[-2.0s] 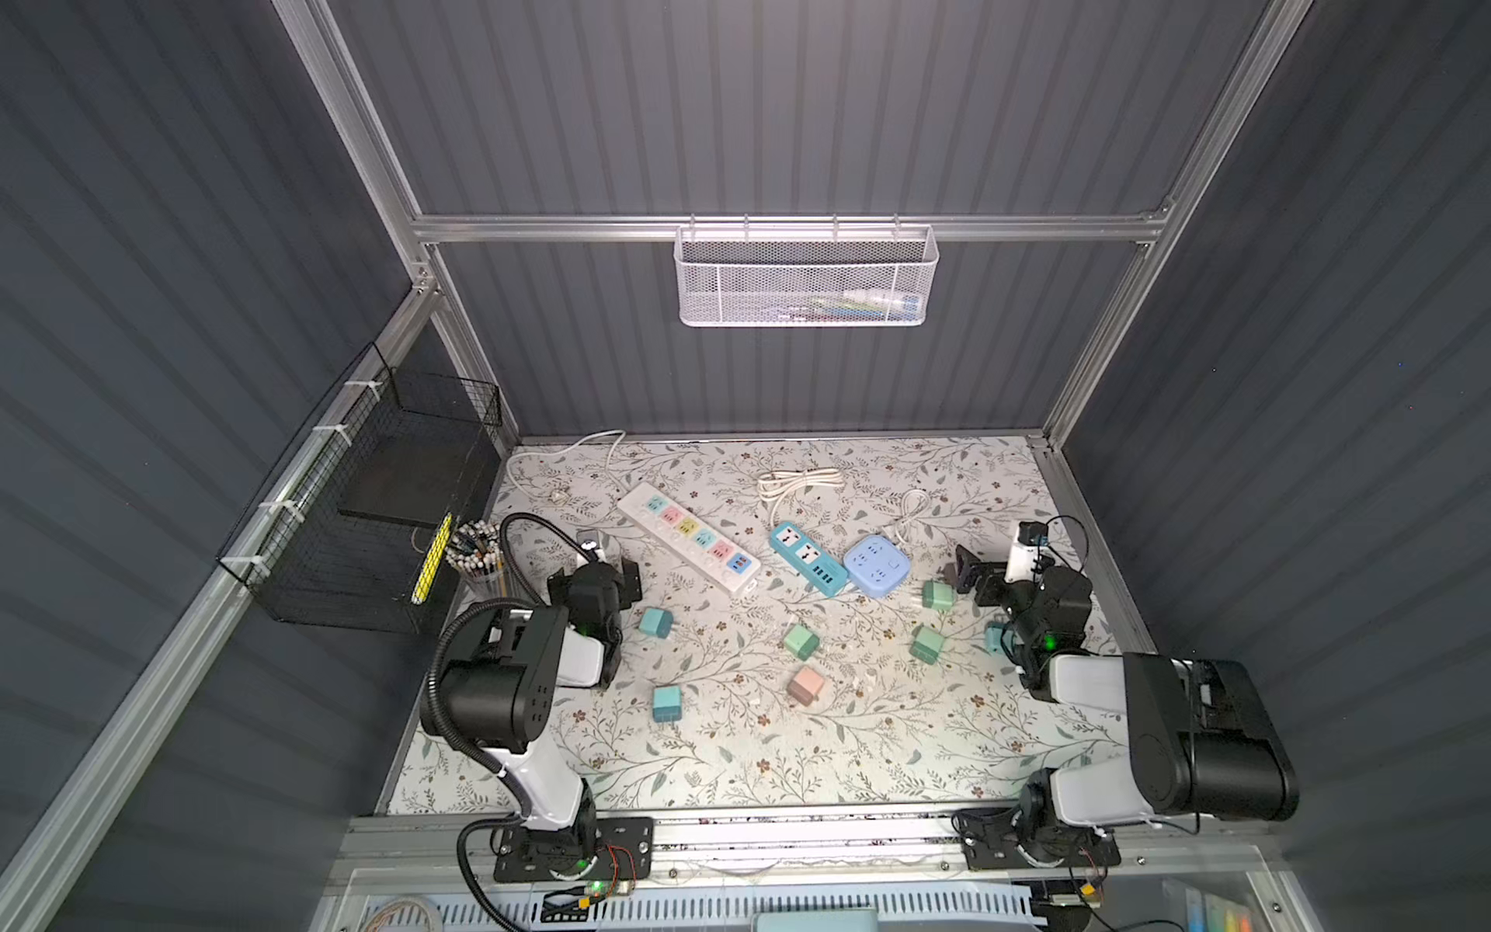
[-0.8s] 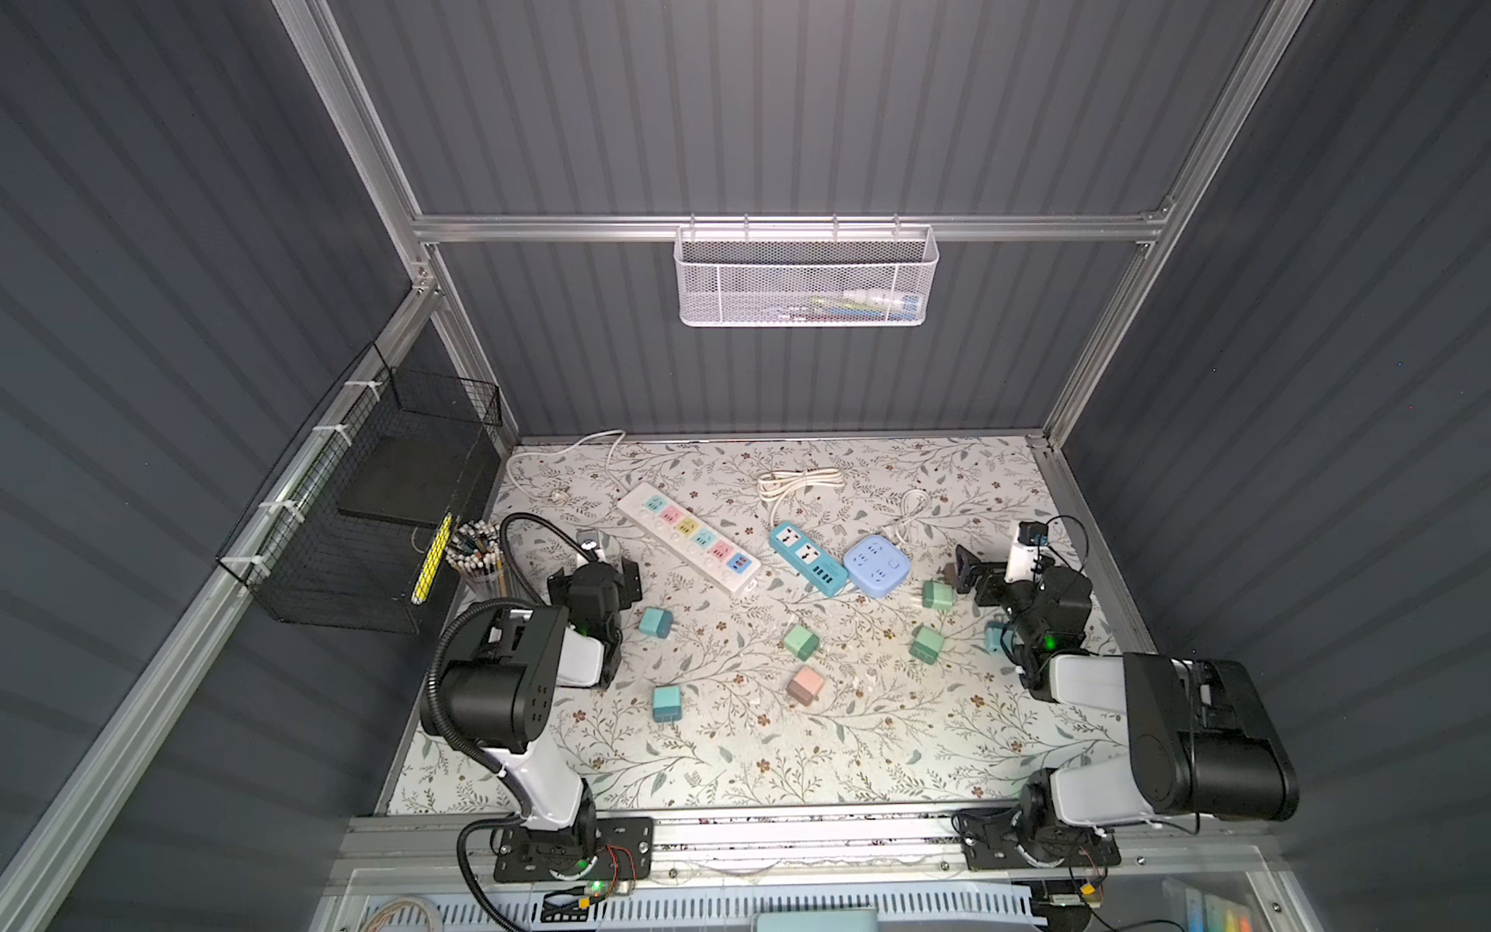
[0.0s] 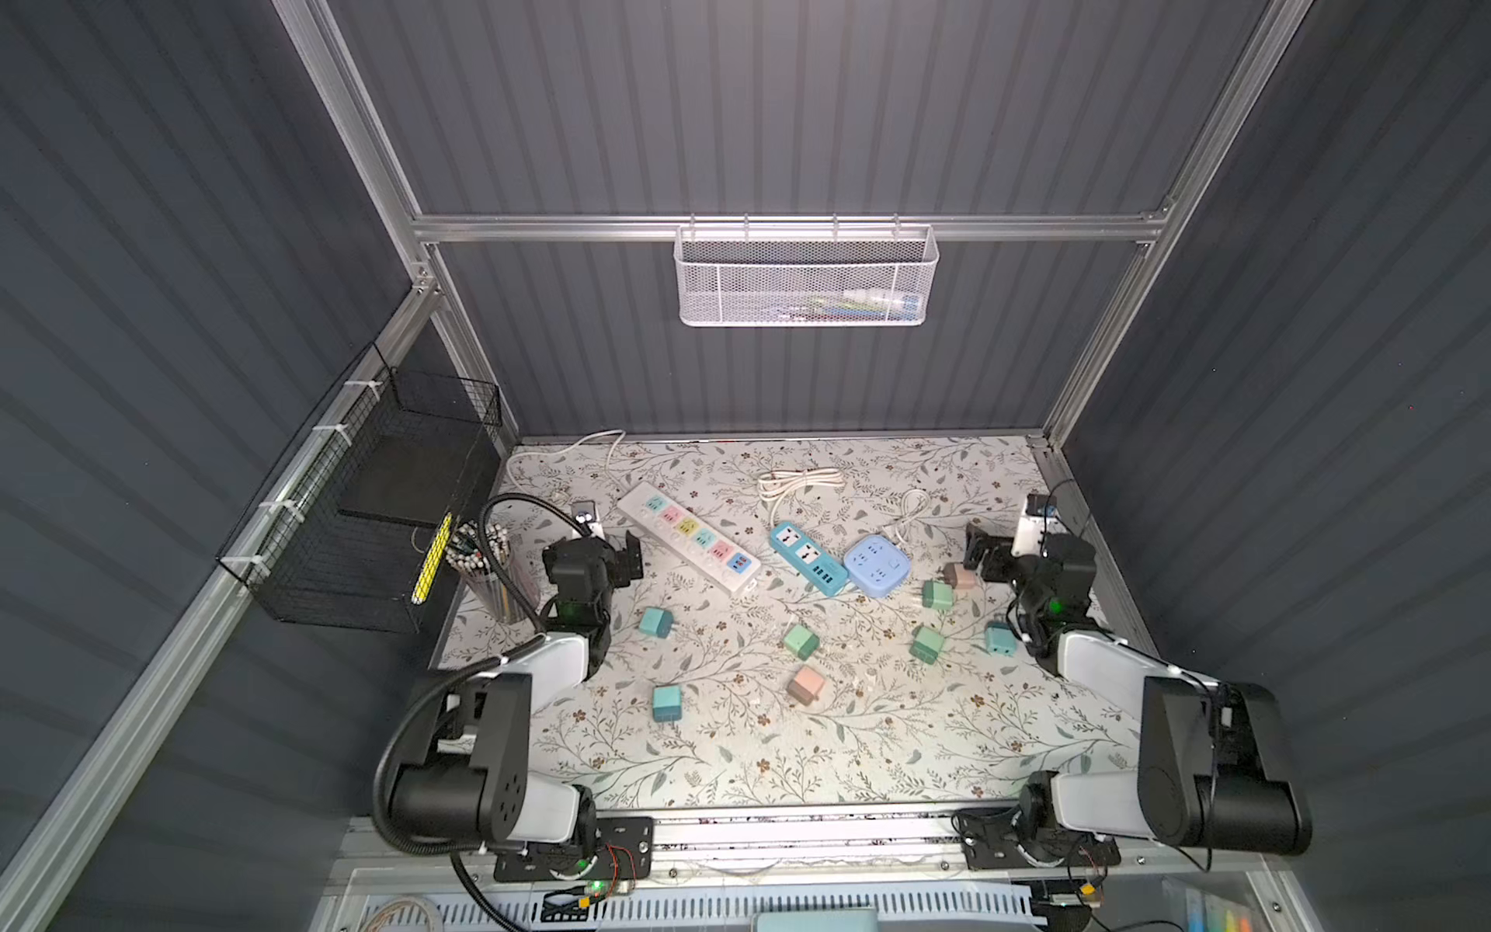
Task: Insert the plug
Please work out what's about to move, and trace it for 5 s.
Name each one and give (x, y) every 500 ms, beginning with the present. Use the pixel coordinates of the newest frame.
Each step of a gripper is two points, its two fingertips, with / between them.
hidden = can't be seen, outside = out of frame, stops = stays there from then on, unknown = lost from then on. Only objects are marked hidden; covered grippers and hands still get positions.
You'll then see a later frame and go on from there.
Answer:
white power strip: (690, 536) (690, 536) (690, 536) (690, 536) (694, 543) (711, 573) (714, 582) stops
robot's left gripper: (567, 538)/(626, 533) (516, 487)/(579, 457) (585, 575)/(634, 543) (611, 592)/(659, 565) (606, 581)/(657, 556) (599, 605)/(649, 573) (594, 625)/(642, 587) (629, 633)/(669, 598) (640, 640)/(667, 611) (650, 634)/(671, 621) (659, 661)/(693, 656)
robot's right gripper: (967, 527)/(1022, 530) (960, 460)/(1000, 478) (753, 525)/(794, 508) (707, 579)/(745, 550) (714, 589)/(745, 563) (736, 631)/(773, 606) (728, 633)/(772, 606) (753, 622)/(800, 590) (771, 626)/(819, 593) stops

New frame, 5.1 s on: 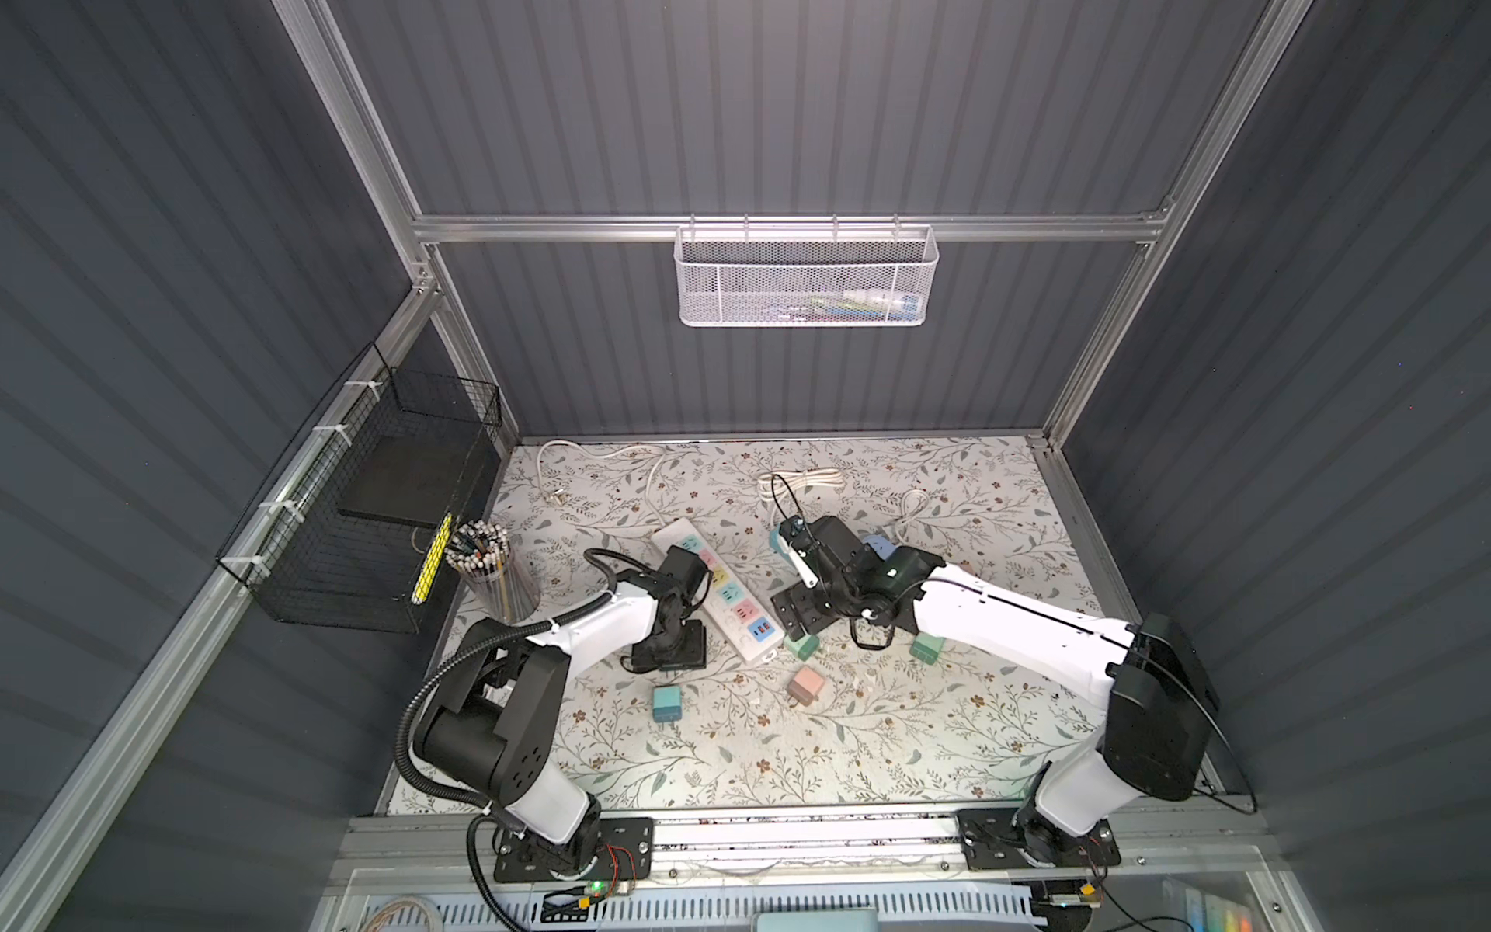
teal cube plug: hidden hidden hidden hidden hidden (787, 576) (791, 574) (800, 562) (839, 532) (860, 533) (863, 538)
robot's left gripper: (658, 664)/(697, 661) (653, 661)/(683, 661) (657, 654)/(683, 653) (657, 655)/(682, 653) (714, 556)/(739, 563) (776, 562)/(797, 580) (783, 562)/(804, 582) (780, 556)/(808, 583) (698, 536)/(762, 539) (687, 594)/(737, 565) (700, 607)/(748, 580)
robot's right gripper: (778, 611)/(826, 583) (790, 598)/(831, 576) (788, 595)/(829, 573) (789, 593)/(830, 572) (822, 546)/(855, 538) (809, 547)/(831, 539) (788, 566)/(807, 560) (782, 570)/(791, 567) (833, 525)/(845, 523) (851, 532)/(864, 530) (854, 538)/(867, 536)

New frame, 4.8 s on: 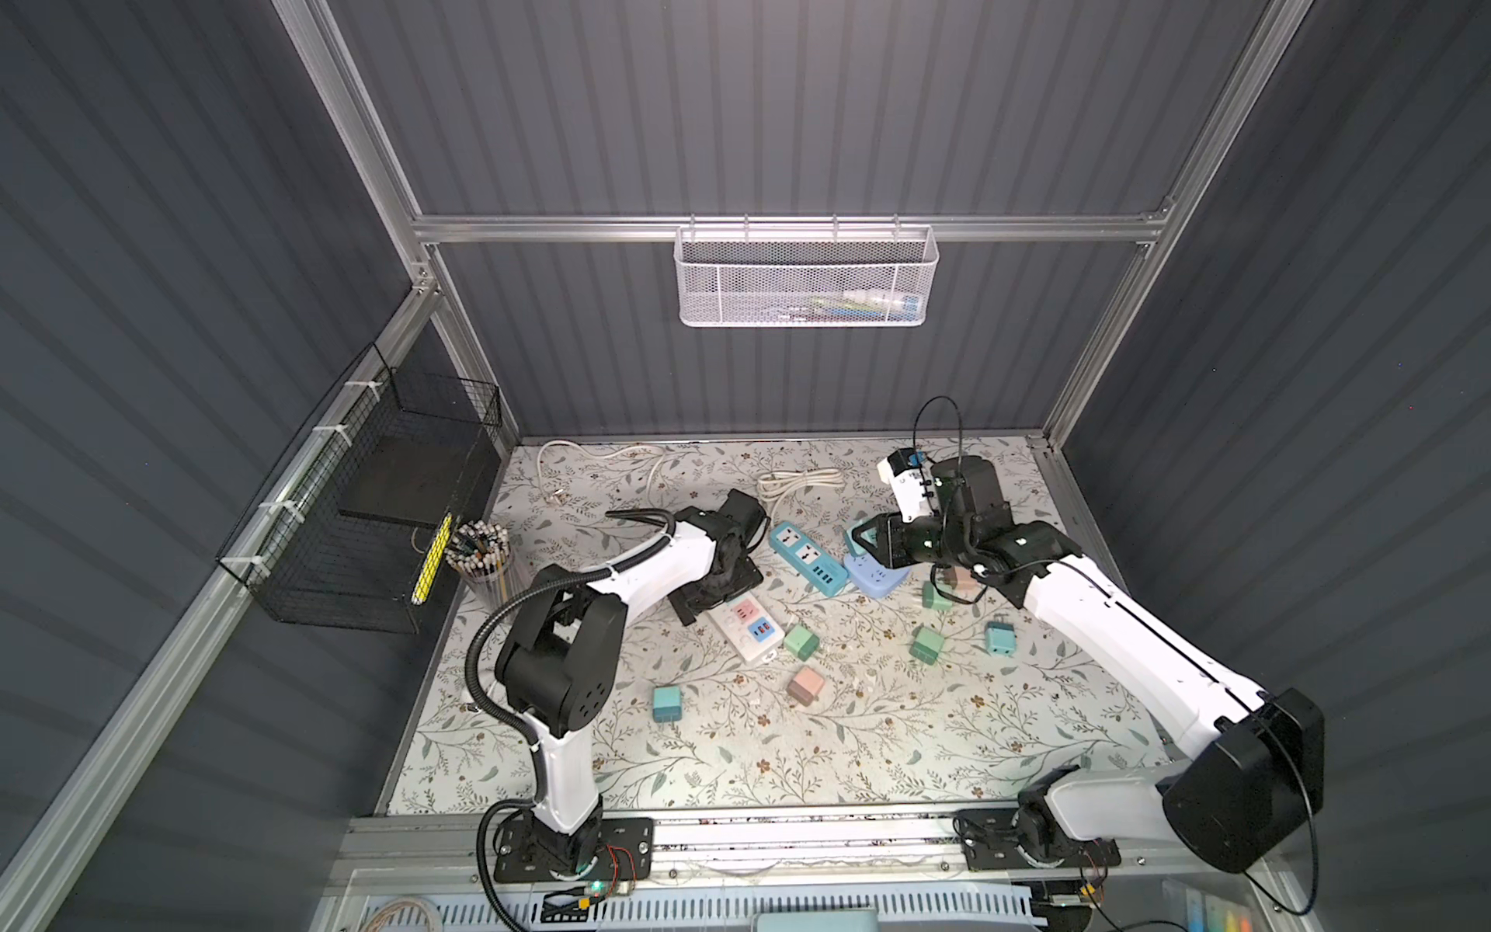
white power strip: (715, 587) (715, 587) (715, 599) (730, 617) (736, 624) stops
robot's left gripper: (691, 612)/(740, 584) (703, 605)/(744, 583) (700, 615)/(741, 597) (718, 646)/(766, 627) (662, 596)/(717, 569) (620, 632)/(672, 599) (602, 632)/(653, 597) stops
robot's right gripper: (854, 535)/(867, 533) (853, 537)/(866, 535) (849, 538)/(862, 535) (830, 545)/(844, 542) (794, 544)/(808, 541) (727, 545)/(742, 542) (713, 556)/(727, 553) stops

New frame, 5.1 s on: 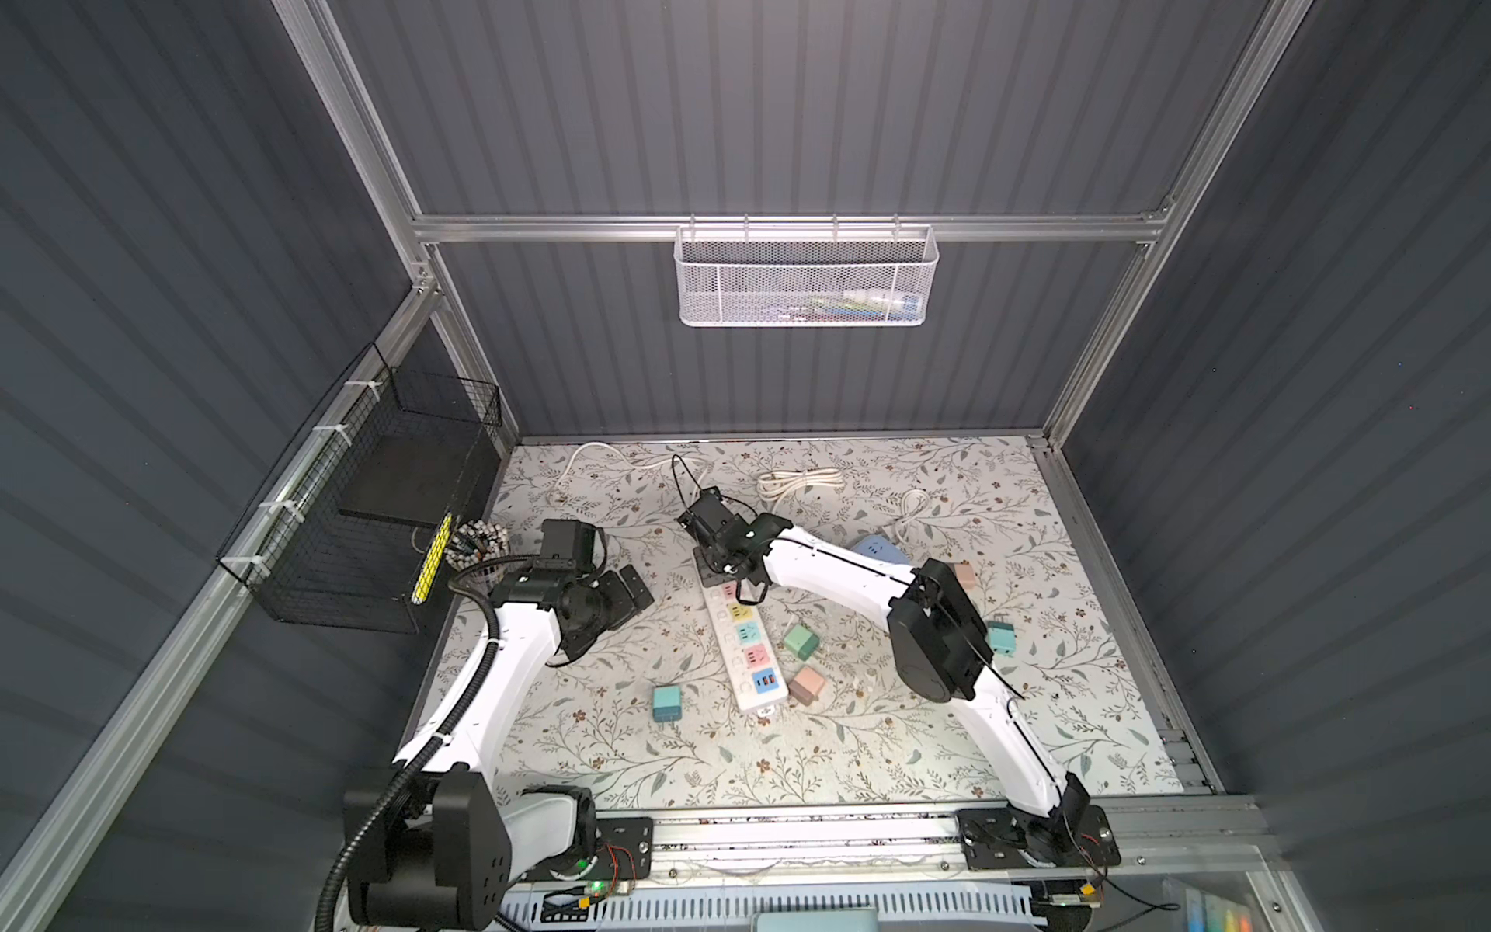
teal cube plug: (666, 701) (666, 701) (666, 701) (666, 701) (666, 701) (666, 701) (666, 701) hidden hidden hidden (748, 578)
robot's left gripper: (596, 634)/(646, 596) (592, 632)/(643, 594) (593, 658)/(644, 621) (592, 667)/(644, 629) (616, 678)/(668, 656) (640, 714)/(685, 703) (656, 704)/(681, 699) (668, 664)/(703, 661) (671, 666)/(695, 664) (684, 616)/(709, 616) (729, 577)/(752, 586)
robot's right gripper: (713, 564)/(727, 560) (706, 561)/(735, 549) (720, 549)/(746, 538) (721, 557)/(746, 547) (733, 537)/(762, 526) (754, 565)/(783, 554) (760, 558)/(788, 547) (774, 553)/(803, 544) stops

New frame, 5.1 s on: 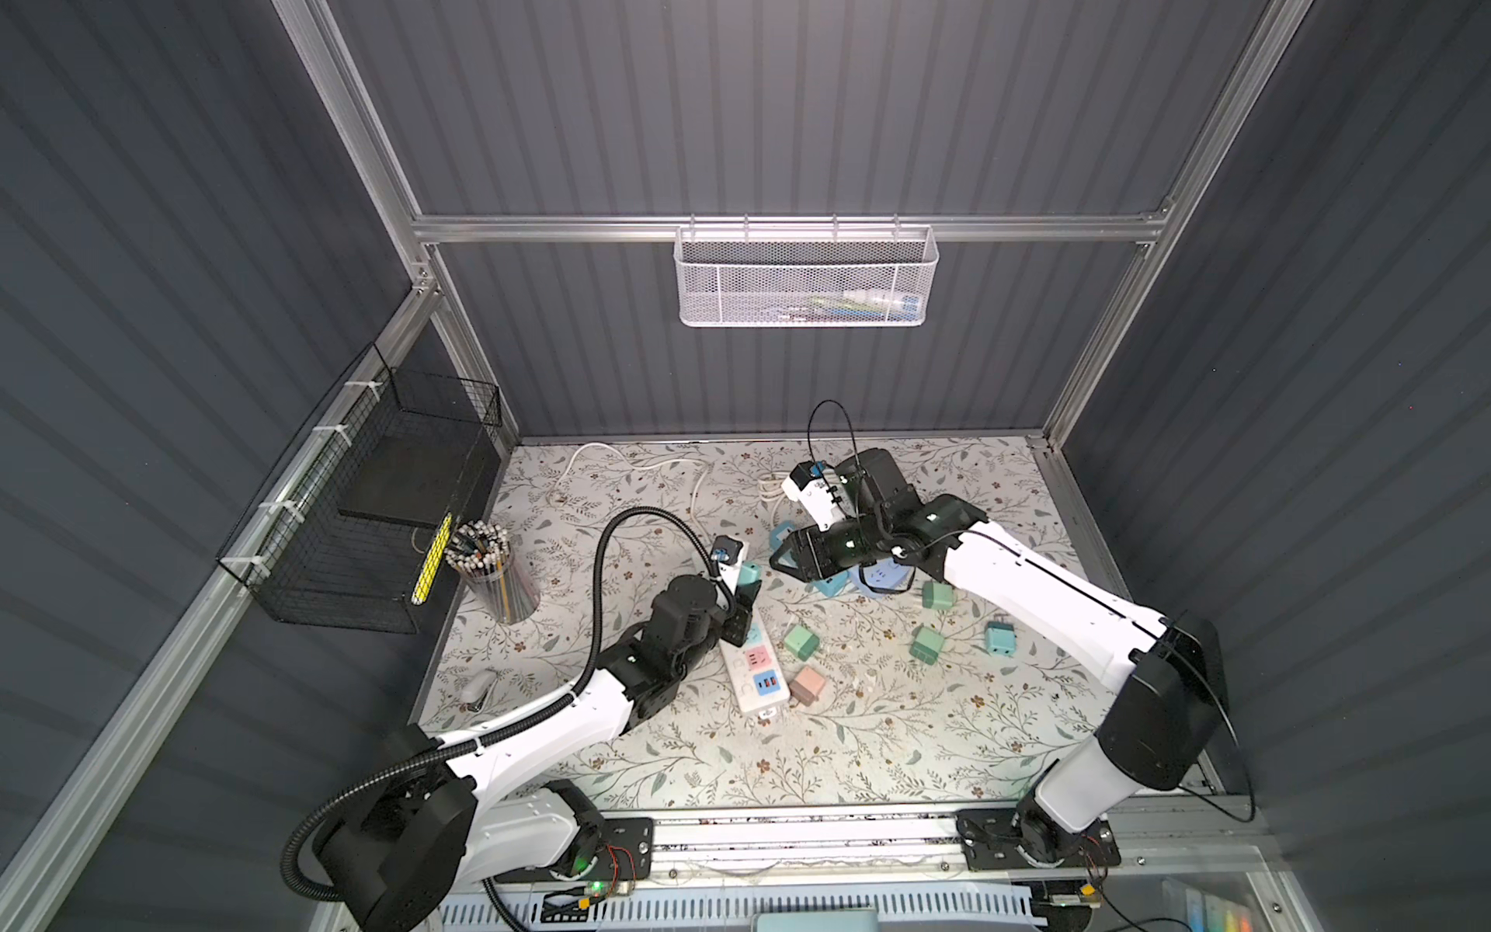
robot's left gripper: (735, 572)/(759, 583) (748, 570)/(771, 583) (725, 562)/(773, 585) (612, 621)/(668, 595) (592, 645)/(647, 610) (591, 644)/(645, 609) (587, 644)/(642, 608) (585, 644)/(640, 609) (574, 652)/(630, 615) stops
robot's right gripper: (770, 564)/(790, 557) (749, 575)/(763, 571) (745, 565)/(756, 563) (747, 557)/(760, 555) (734, 581)/(748, 578) (734, 576)/(748, 573) (727, 577)/(741, 574) (723, 582)/(738, 579) (712, 590)/(728, 586) (712, 592)/(726, 587) (706, 613)/(736, 602)

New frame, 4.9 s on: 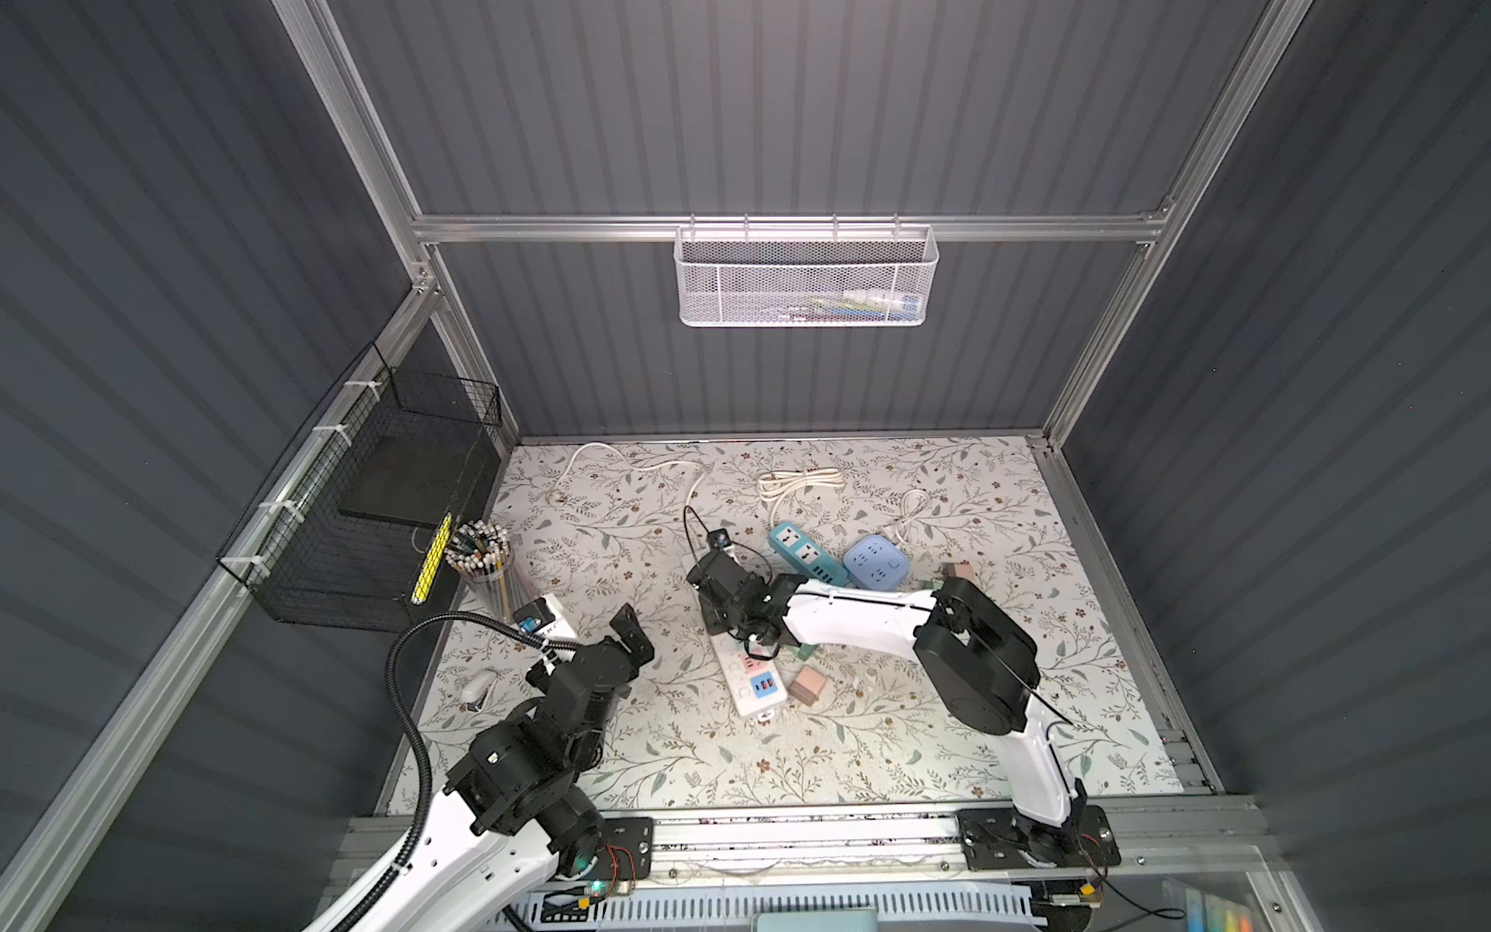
robot's left gripper: (572, 641)/(631, 608) (574, 638)/(634, 608) (583, 630)/(644, 602) (604, 612)/(666, 589) (638, 598)/(701, 583) (645, 599)/(707, 584) (656, 600)/(718, 587) (660, 597)/(722, 584) (674, 590)/(736, 581) (693, 582)/(755, 583) (746, 598)/(787, 614)
robot's right gripper: (706, 603)/(732, 594) (702, 579)/(735, 567) (719, 583)/(747, 573) (733, 575)/(765, 563) (778, 640)/(812, 621) (786, 639)/(810, 630) (798, 623)/(835, 624) (794, 622)/(831, 628) (778, 635)/(813, 643) (806, 608)/(849, 616) (855, 616)/(881, 617)

